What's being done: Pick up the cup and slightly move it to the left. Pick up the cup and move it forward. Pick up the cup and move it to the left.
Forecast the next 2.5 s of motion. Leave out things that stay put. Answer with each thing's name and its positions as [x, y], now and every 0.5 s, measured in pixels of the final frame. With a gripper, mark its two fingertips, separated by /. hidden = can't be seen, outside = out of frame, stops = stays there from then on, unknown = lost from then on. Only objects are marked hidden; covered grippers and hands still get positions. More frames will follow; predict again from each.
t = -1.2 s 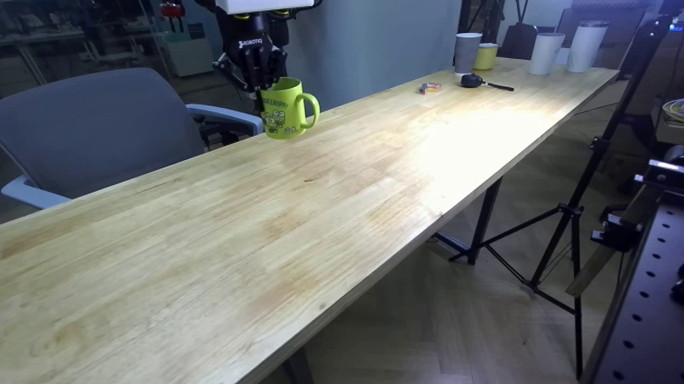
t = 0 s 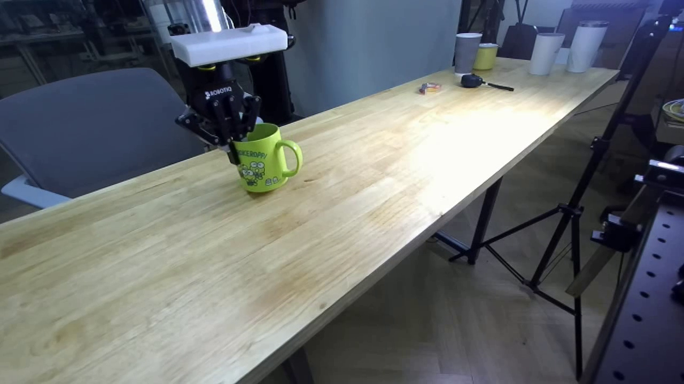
gripper: [242, 162]/[238, 164] [253, 166]/[249, 168] [266, 160]/[250, 169] [281, 144]/[246, 162] [279, 131]/[238, 152] [261, 83]/[214, 101]

